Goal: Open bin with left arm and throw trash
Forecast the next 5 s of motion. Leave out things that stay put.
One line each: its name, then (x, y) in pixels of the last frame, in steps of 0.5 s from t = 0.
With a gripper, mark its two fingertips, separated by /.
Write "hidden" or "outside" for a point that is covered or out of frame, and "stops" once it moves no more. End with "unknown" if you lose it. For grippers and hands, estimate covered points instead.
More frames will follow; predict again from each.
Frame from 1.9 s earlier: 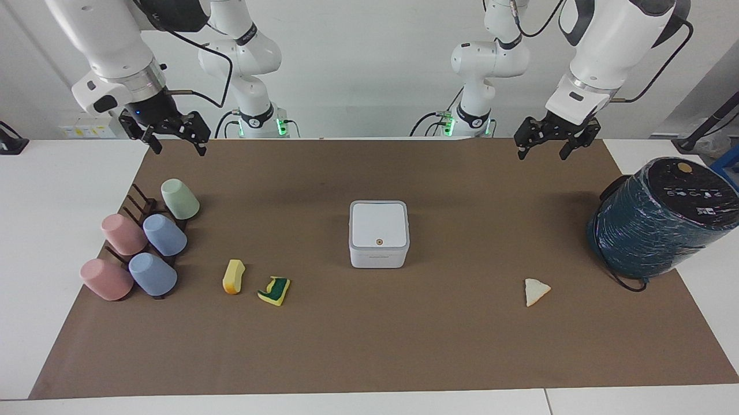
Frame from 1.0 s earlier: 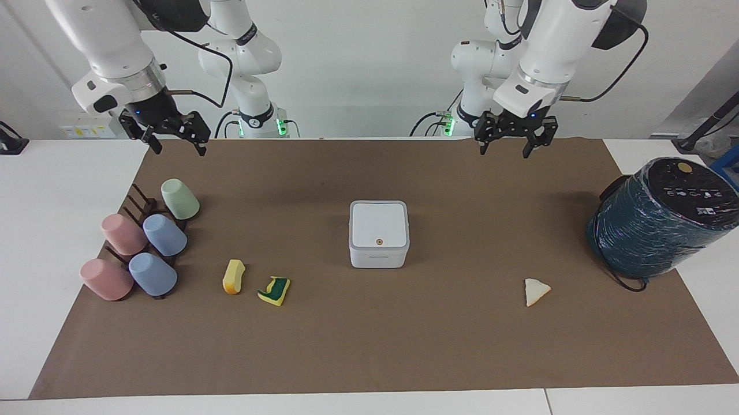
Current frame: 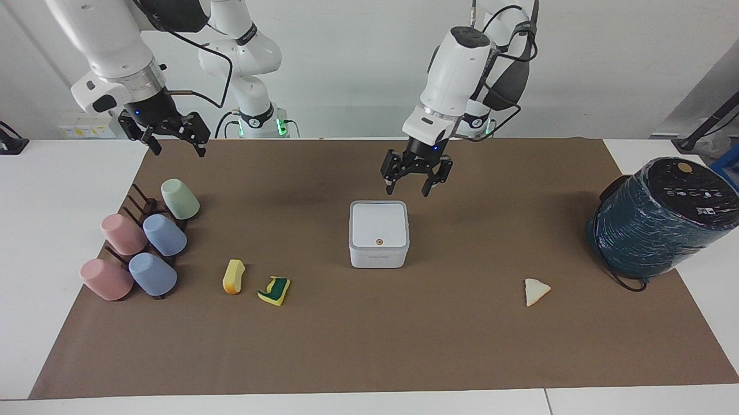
yellow-orange sponge piece: (233, 277) (233, 277) (233, 277) (233, 277) (233, 278) (228, 272) (224, 251) (346, 224) (377, 225) (382, 223) (387, 225)
robot's left gripper: (383, 202)/(414, 203) (385, 221)/(387, 221) (375, 235)/(375, 235) (378, 242)/(378, 242) (377, 245)/(377, 245) (385, 231)/(385, 231) (429, 229)/(429, 229) (478, 254)/(498, 252) (508, 270)/(545, 269) (529, 300)/(563, 296) (525, 300)/(558, 296)
robot's right gripper: (157, 159)/(199, 160) (181, 208)/(221, 208) (204, 264)/(240, 264) (217, 274)/(248, 275) (231, 278)/(237, 278) (223, 258)/(225, 258) (264, 232)/(266, 232) (349, 222)/(351, 222) (380, 221)/(382, 222) (383, 222)/(384, 222) (377, 219)/(392, 225)

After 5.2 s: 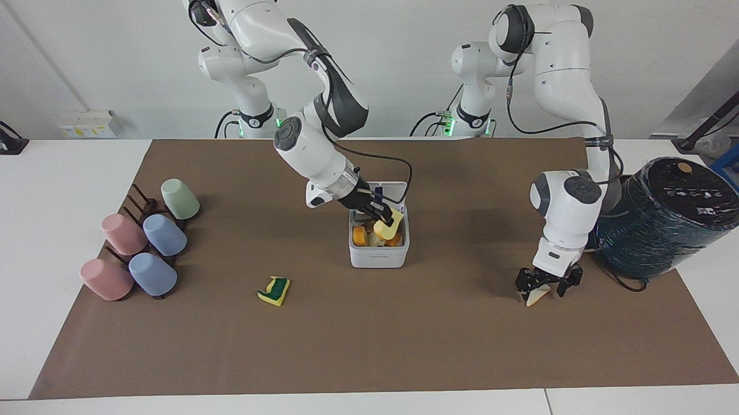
yellow-orange sponge piece: (388, 226) (391, 233) (392, 238) stops
green and yellow sponge piece: (275, 290) (275, 290) (275, 290) (275, 290) (275, 290) (275, 290) (275, 291) (275, 293) (282, 284) (307, 259) (362, 236)
off-white triangular scrap: (536, 292) (536, 292) (532, 289) (516, 280) (487, 261) (431, 234) (391, 226) (387, 227) (381, 228) stops
robot's left gripper: (522, 299)/(555, 295) (523, 298)/(546, 296) (528, 294)/(538, 293) (517, 285)/(522, 285) (480, 260)/(486, 259) (421, 233)/(426, 232) (385, 230)/(390, 228) (377, 231)/(397, 223) (403, 230)/(424, 221) (481, 212)/(505, 207) (536, 183)/(562, 183)
robot's right gripper: (374, 217)/(394, 225) (372, 215)/(395, 225) (370, 217)/(396, 223) (348, 222)/(377, 226) (266, 249)/(299, 251) (235, 270)/(270, 267) (252, 290)/(285, 285) (272, 293)/(284, 291) (280, 288)/(281, 288) (309, 251)/(310, 251) (366, 230)/(368, 230)

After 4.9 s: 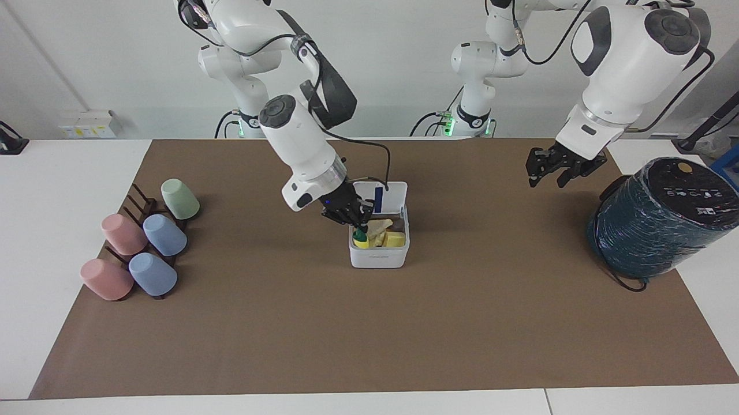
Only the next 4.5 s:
green and yellow sponge piece: (360, 236) (373, 233) (388, 234) stops
robot's right gripper: (361, 232)/(362, 232) (388, 224)/(389, 224) (390, 228)/(393, 228) (380, 227)/(404, 231) (377, 224)/(407, 227) (319, 234)/(355, 237) (233, 223)/(272, 229) (186, 176)/(227, 184) (147, 146)/(189, 150) (156, 147)/(199, 148)

